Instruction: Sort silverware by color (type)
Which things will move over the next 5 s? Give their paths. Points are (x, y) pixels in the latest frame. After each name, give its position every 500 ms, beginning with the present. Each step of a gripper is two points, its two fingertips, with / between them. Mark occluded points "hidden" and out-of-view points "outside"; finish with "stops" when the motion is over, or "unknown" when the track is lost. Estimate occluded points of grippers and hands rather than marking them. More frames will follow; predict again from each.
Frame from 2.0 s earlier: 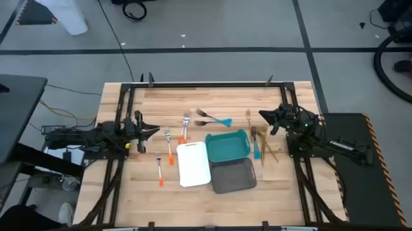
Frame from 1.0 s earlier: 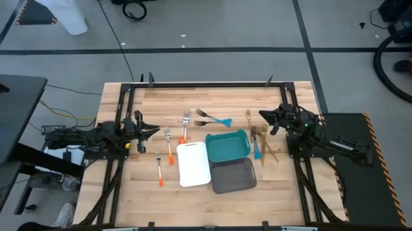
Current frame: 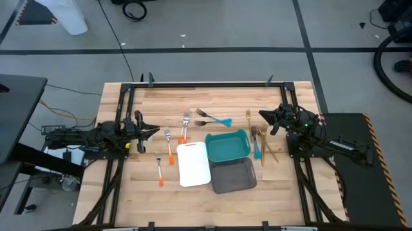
robot's left gripper: (159, 127)/(160, 129) (159, 127)/(159, 128) (151, 118)/(151, 120) (153, 112)/(153, 114) (157, 109)/(157, 110) (158, 109)/(158, 111) (158, 107)/(159, 108) stops
robot's right gripper: (259, 111)/(259, 111) (259, 111)/(259, 111) (262, 107)/(262, 107) (257, 109)/(257, 109) (250, 121)/(250, 121) (258, 131)/(258, 131) (265, 142)/(266, 142) (265, 142)/(267, 140) (263, 140)/(265, 139) (264, 140)/(266, 139) (265, 138)/(267, 137)

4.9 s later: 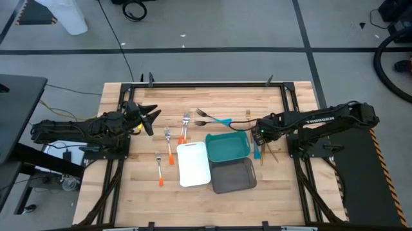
gold fork: (263, 144) (263, 144) (263, 144) (267, 146) (268, 145) (268, 145) (259, 132) (251, 145) (242, 158) (234, 172) (232, 172)
robot's right gripper: (265, 138)/(267, 137) (265, 138)/(268, 136) (264, 139)/(267, 138) (265, 139)/(266, 139) (265, 138)/(266, 137) (264, 138)/(264, 138) (252, 131)/(253, 130) (233, 130)/(234, 130) (224, 158)/(224, 157) (226, 169)/(226, 168) (225, 169)/(225, 168)

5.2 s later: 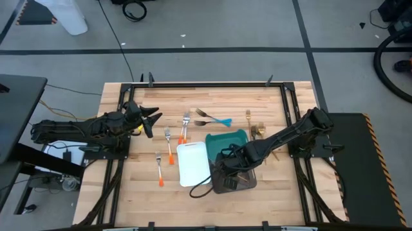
robot's right gripper: (225, 171)/(225, 170) (223, 172)/(223, 170) (228, 175)/(228, 174) (230, 175)/(230, 174) (226, 175)/(226, 174) (226, 174)/(226, 173) (226, 175)/(226, 174) (222, 171)/(222, 170) (224, 170)/(224, 168) (238, 157)/(239, 154) (257, 150)/(259, 148)

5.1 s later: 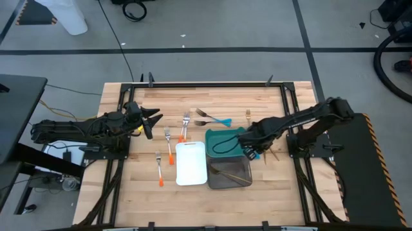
gold fork: (263, 143) (263, 143) (263, 143) (263, 143) (263, 143) (263, 143) (260, 139) (252, 132) (243, 150) (233, 175) (232, 174)
robot's right gripper: (260, 149)/(262, 148) (262, 146)/(265, 145) (262, 147)/(266, 145) (262, 145)/(264, 143) (261, 145)/(265, 143) (262, 147)/(266, 146) (261, 143)/(262, 143) (253, 136)/(254, 136) (240, 162)/(241, 161) (238, 181)/(238, 180) (234, 177)/(235, 176)

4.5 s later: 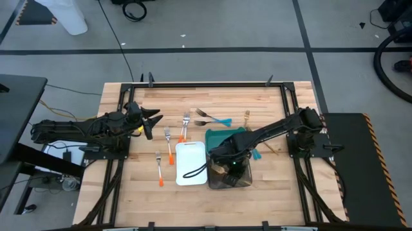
robot's left gripper: (160, 110)/(163, 115) (160, 110)/(163, 115) (160, 110)/(163, 115) (162, 113)/(164, 118) (162, 130)/(164, 134) (159, 138)/(162, 142) (163, 139)/(167, 142) (163, 141)/(169, 143) (166, 142)/(172, 143) stops
robot's right gripper: (238, 181)/(238, 180) (234, 177)/(235, 176) (234, 176)/(235, 174) (237, 171)/(238, 169) (234, 141)/(235, 138) (237, 129)/(238, 126) (242, 121)/(243, 118) (241, 125)/(242, 122) stops

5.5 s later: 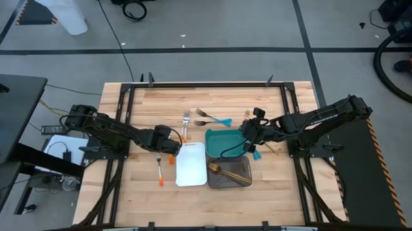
orange-handled fork: (169, 146) (169, 146) (168, 146) (167, 145) (172, 144) (193, 137) (215, 129) (221, 134) (223, 140) (223, 141) (223, 143)
robot's left gripper: (166, 141)/(171, 143) (167, 141)/(171, 143) (168, 142)/(172, 144) (170, 144)/(170, 144) (167, 143)/(168, 143) (187, 132)/(187, 133) (218, 128)/(218, 129) (228, 134)/(228, 135) (230, 136)/(230, 137) (228, 139)/(228, 140) (227, 140)/(228, 142)
robot's right gripper: (239, 130)/(240, 126) (239, 131)/(240, 128) (239, 131)/(240, 128) (239, 131)/(240, 128) (239, 132)/(240, 128) (241, 133)/(241, 130) (252, 131)/(253, 128) stops

